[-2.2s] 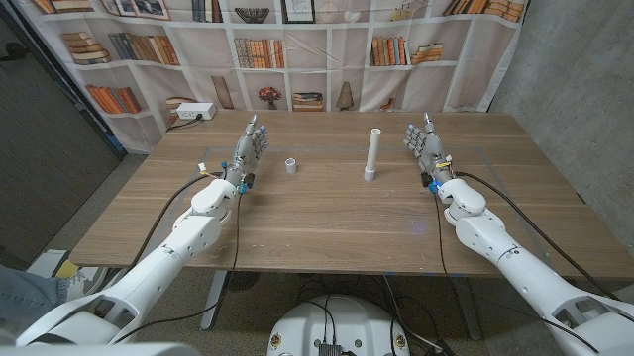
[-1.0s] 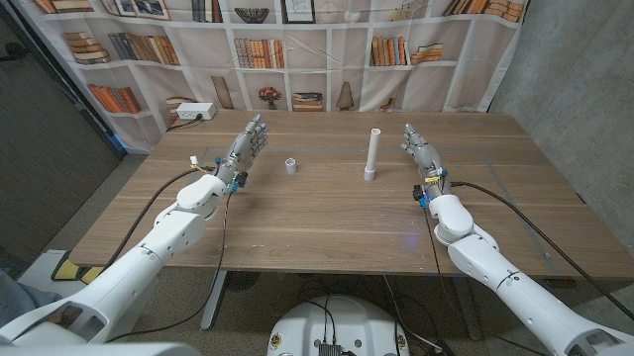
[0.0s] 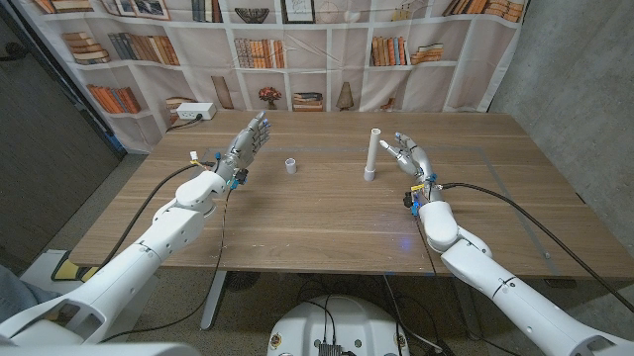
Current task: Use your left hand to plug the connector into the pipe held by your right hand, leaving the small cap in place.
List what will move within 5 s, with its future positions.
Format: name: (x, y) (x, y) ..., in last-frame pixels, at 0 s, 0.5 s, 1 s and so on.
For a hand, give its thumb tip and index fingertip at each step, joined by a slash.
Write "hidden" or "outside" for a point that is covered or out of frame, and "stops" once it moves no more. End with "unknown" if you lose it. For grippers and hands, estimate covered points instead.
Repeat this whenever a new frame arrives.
left robot hand: (263, 112)/(266, 122) (268, 114)/(270, 122) (269, 117)/(271, 125) (269, 119)/(271, 127) (269, 119)/(272, 128) (269, 120)/(272, 128) (269, 120)/(272, 129) (268, 121)/(271, 129) (271, 126)/(272, 129) (277, 135)/(274, 129) (278, 138)/(273, 126)
right robot hand: (380, 141)/(397, 134) (370, 148)/(388, 138) (364, 152)/(381, 142) (362, 154)/(378, 146) (362, 154)/(375, 146) (361, 154)/(373, 147) stops

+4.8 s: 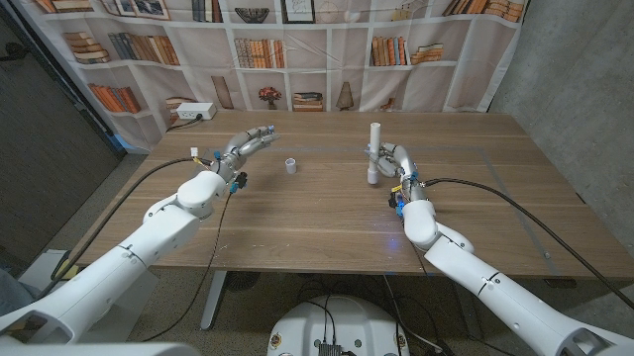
left robot hand: (278, 136)/(272, 128) (278, 141)/(274, 125) (281, 144)/(278, 125) (279, 147)/(279, 127) (282, 151)/(287, 132) (286, 154)/(294, 138) (288, 159)/(298, 143) (287, 162)/(297, 148) (285, 164)/(295, 153) (286, 167)/(297, 157) (287, 167)/(298, 160)

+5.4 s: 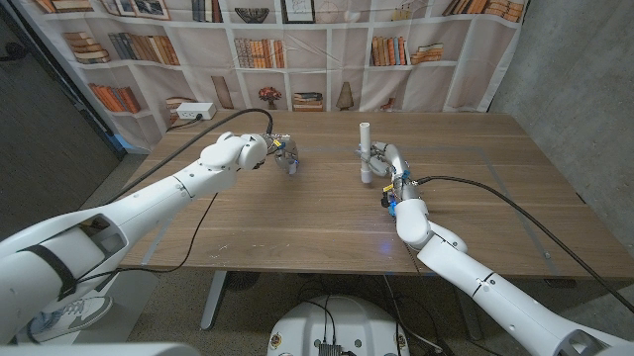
white pipe with end cap: (366, 153) (366, 153) (366, 154) (367, 154) (368, 153) (368, 149) (374, 145) (378, 142) (375, 146) (372, 150) (370, 156)
short white pipe connector: (292, 166) (292, 166) (294, 165) (299, 160) (304, 149) (307, 140) (308, 134) (309, 128) (316, 120) (322, 113) (321, 114)
left robot hand: (287, 168)/(298, 161) (289, 169)/(298, 164) (291, 167)/(299, 163) (295, 162)/(303, 156) (301, 152)/(310, 145) (304, 144)/(313, 135) (305, 139)/(314, 128) (306, 133)/(315, 121) (312, 125)/(322, 114) (318, 118)/(329, 107) (317, 118)/(329, 108)
right robot hand: (356, 151)/(360, 146) (356, 151)/(360, 146) (357, 152)/(360, 147) (357, 153)/(361, 148) (358, 154)/(363, 148) (358, 151)/(365, 144) (363, 147)/(371, 137) (367, 144)/(376, 132) (366, 149)/(374, 136) (365, 154)/(372, 140) (362, 160)/(371, 146)

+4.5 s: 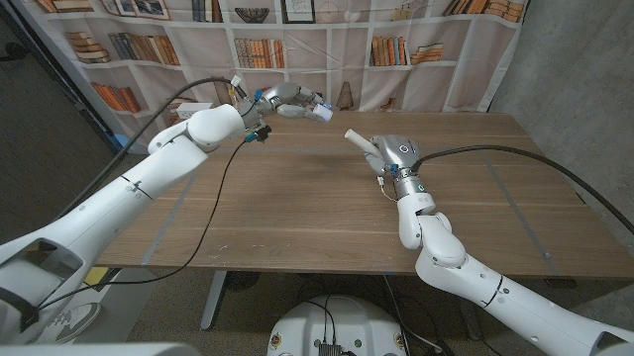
white pipe with end cap: (372, 150) (370, 156) (366, 158) (362, 153) stops
short white pipe connector: (322, 113) (321, 114) (326, 110) (332, 109) (339, 109) (342, 109) (342, 109) (342, 111) (344, 114) stops
left robot hand: (318, 118)/(329, 107) (317, 118)/(329, 108) (321, 114)/(332, 104) (326, 111)/(338, 104) (333, 112)/(346, 105) (336, 112)/(349, 105) (336, 112)/(348, 105) (336, 114)/(349, 107) (337, 116)/(351, 110) stops
right robot hand: (365, 154)/(372, 140) (362, 160)/(371, 146) (358, 162)/(368, 149) (354, 156)/(364, 145) stops

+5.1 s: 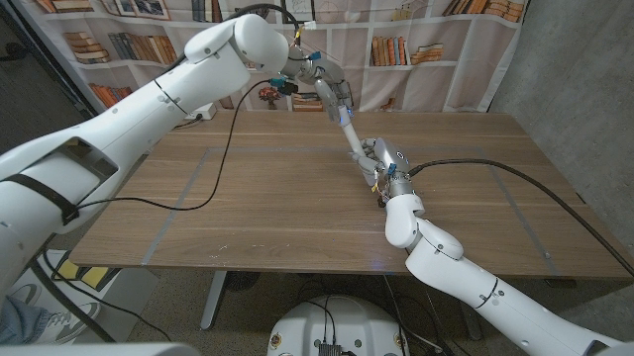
short white pipe connector: (344, 116) (347, 116) (350, 118) (351, 120) (353, 121) (353, 121) (352, 120) (354, 122) stops
left robot hand: (337, 119)/(351, 112) (340, 121)/(353, 112) (343, 122)/(356, 115) (344, 124)/(358, 117) (348, 125)/(361, 118) (347, 126)/(361, 119) (346, 124)/(359, 116) (348, 125)/(361, 118) stops
right robot hand: (351, 153)/(363, 143) (351, 152)/(364, 142) (353, 150)/(367, 140) (353, 148)/(367, 138) (352, 149)/(366, 138) (354, 149)/(367, 137) (357, 149)/(370, 137) stops

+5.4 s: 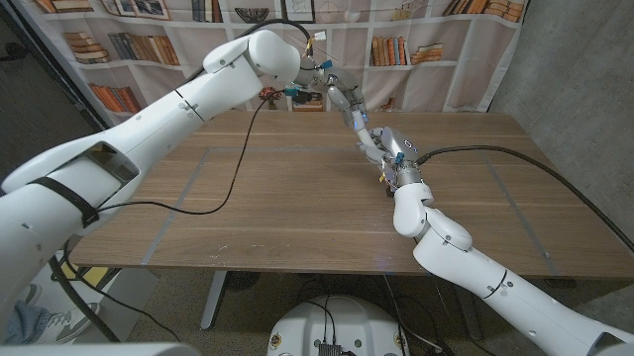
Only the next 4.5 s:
left robot hand: (353, 124)/(366, 117) (355, 123)/(368, 116) (358, 122)/(371, 115) (358, 122)/(371, 115) (360, 121)/(372, 115) (362, 120)/(373, 115) (364, 120)/(375, 116) (368, 119)/(379, 111) (375, 110)/(385, 102) (394, 95)/(397, 86)

